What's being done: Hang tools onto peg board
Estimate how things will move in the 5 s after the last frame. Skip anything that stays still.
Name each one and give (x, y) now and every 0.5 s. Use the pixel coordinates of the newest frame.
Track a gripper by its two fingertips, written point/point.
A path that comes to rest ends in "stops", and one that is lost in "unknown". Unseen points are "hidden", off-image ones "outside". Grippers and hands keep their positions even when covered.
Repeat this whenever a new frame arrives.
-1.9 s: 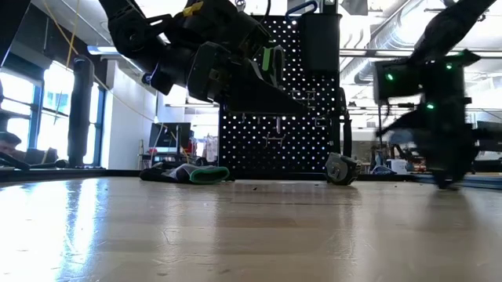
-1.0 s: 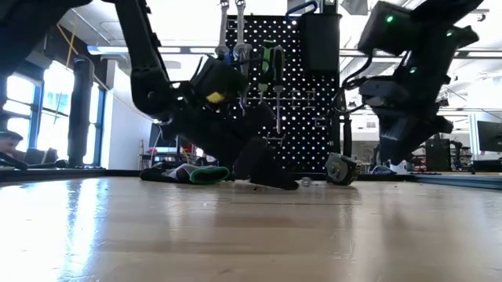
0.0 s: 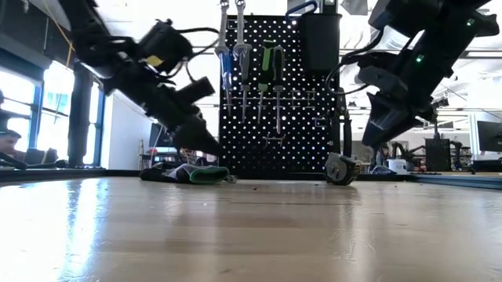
small silver socket: (231, 179) hidden (217, 179) stops
work glove with green cuff: (185, 174) (185, 174) (175, 174) (168, 174) stops
robot's left gripper: (223, 151)/(225, 156) (226, 155)/(227, 160) (201, 183)/(200, 188) (189, 173)/(187, 177) (211, 135)/(208, 141) (220, 158)/(216, 164) (221, 171)/(216, 176) (217, 176)/(213, 179) (216, 181)/(211, 183) (216, 183)/(211, 186) (217, 184)/(213, 186)
robot's right gripper: (363, 143)/(371, 146) (350, 140)/(357, 143) (315, 152)/(322, 155) (309, 164)/(316, 166) (301, 156)/(307, 159) stops

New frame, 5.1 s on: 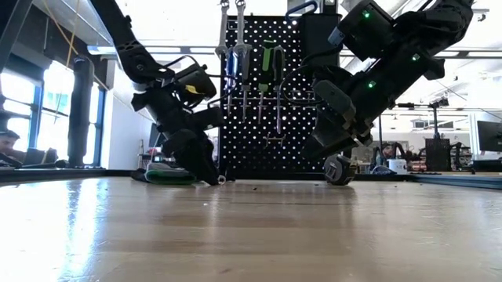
small silver socket: (221, 179) (221, 179) (218, 174) (214, 165) hidden hidden hidden hidden hidden hidden hidden
robot's left gripper: (219, 184)/(214, 186) (222, 182)/(220, 185) (220, 184)/(219, 185) (212, 177)/(210, 177) (221, 90)/(218, 88) outside outside outside outside outside outside
robot's right gripper: (302, 155)/(308, 158) (302, 155)/(308, 158) (302, 155)/(308, 158) (303, 155)/(309, 158) (303, 155)/(309, 158) (303, 155)/(309, 158) (304, 154)/(310, 157) (305, 153)/(311, 156) (305, 152)/(311, 155) (298, 125)/(302, 126) (311, 27)/(315, 23)

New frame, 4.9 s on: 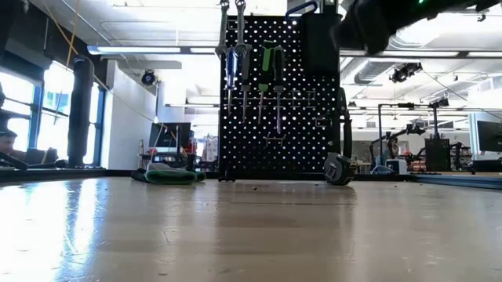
robot's right gripper: (310, 47)/(314, 43) outside outside outside outside outside outside outside outside outside outside

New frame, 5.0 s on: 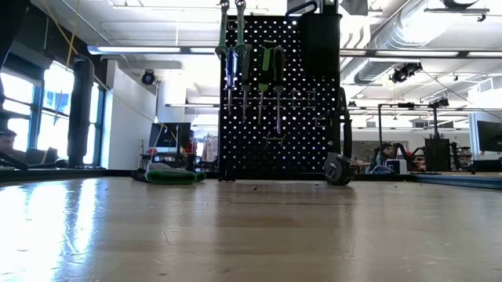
robot's left gripper: outside outside (262, 9)/outside (273, 49)/(264, 36) (280, 49)/(269, 34) (282, 50)/(270, 35) (282, 50)/(270, 35) (278, 52)/(267, 37) (273, 47)/(264, 33) outside outside

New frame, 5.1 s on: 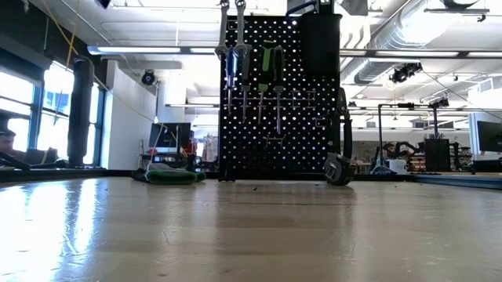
robot's left gripper: outside (143, 10)/outside (151, 25)/(143, 17) (150, 32)/(145, 22) (157, 33)/(151, 23) (172, 45)/(167, 35) (181, 55)/(175, 46) (183, 46)/(177, 36) stops
robot's right gripper: outside outside (377, 11)/(372, 20) (391, 27)/(386, 38) (426, 90)/(422, 101) (490, 137)/(480, 146) outside outside outside (500, 178)/(495, 175) (442, 130)/(440, 128)

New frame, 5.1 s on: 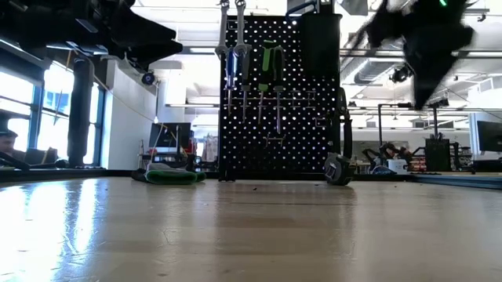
robot's left gripper: (183, 47)/(177, 36) (183, 47)/(177, 36) (183, 47)/(177, 36) (183, 47)/(177, 36) (183, 48)/(177, 37) (183, 48)/(177, 37) (183, 48)/(177, 37) (183, 49)/(177, 39) (182, 52)/(176, 41) (183, 49)/(177, 37) (171, 34)/(167, 25)
robot's right gripper: (420, 112)/(419, 111) (339, 11)/(341, 12) outside outside outside/(314, 3) (316, 7)/(318, 12) (315, 6)/(318, 11) (315, 2)/(317, 9) outside/(321, 4) outside outside

